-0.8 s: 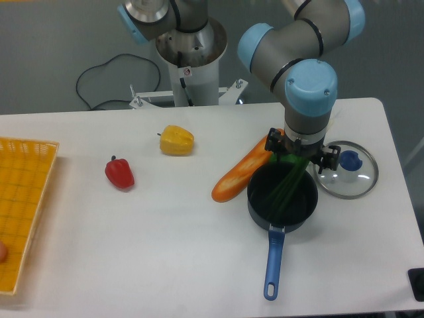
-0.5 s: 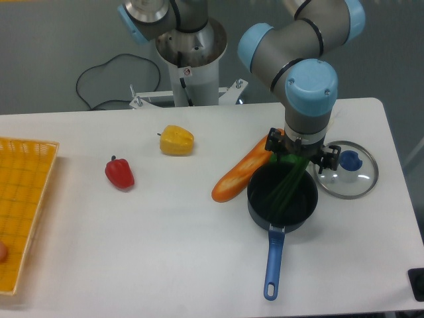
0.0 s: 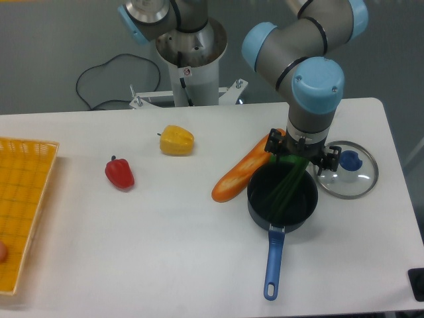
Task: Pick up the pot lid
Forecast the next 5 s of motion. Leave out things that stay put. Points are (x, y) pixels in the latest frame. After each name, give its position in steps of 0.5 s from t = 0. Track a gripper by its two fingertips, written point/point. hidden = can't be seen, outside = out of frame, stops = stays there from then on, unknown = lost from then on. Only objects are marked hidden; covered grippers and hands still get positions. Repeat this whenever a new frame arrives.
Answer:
gripper: (318, 171)/(280, 160) (317, 172)/(278, 161) (312, 174)/(275, 164) (330, 176)/(290, 173) (362, 165)/(322, 163) (379, 164)/(342, 152) (385, 173)/(356, 151) (381, 180)/(360, 153) (368, 179)/(349, 152) (369, 175)/(350, 148) (363, 175)/(345, 148)

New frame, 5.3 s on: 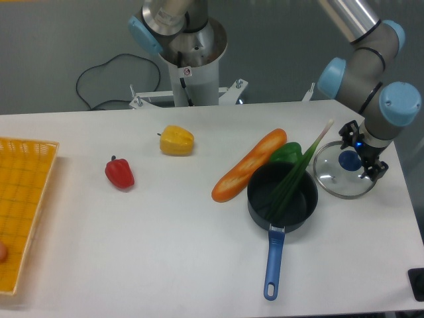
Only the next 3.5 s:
glass pot lid with blue knob: (346, 170) (346, 170) (346, 170) (346, 170) (344, 168) (345, 168) (355, 169) (362, 170)
gripper: (363, 175)/(344, 148) (362, 174)/(345, 150) (360, 175)/(343, 150) (357, 172)/(340, 148) (354, 170)/(338, 147) (353, 168)/(342, 153) (362, 170)/(352, 155) (376, 171)/(364, 156)

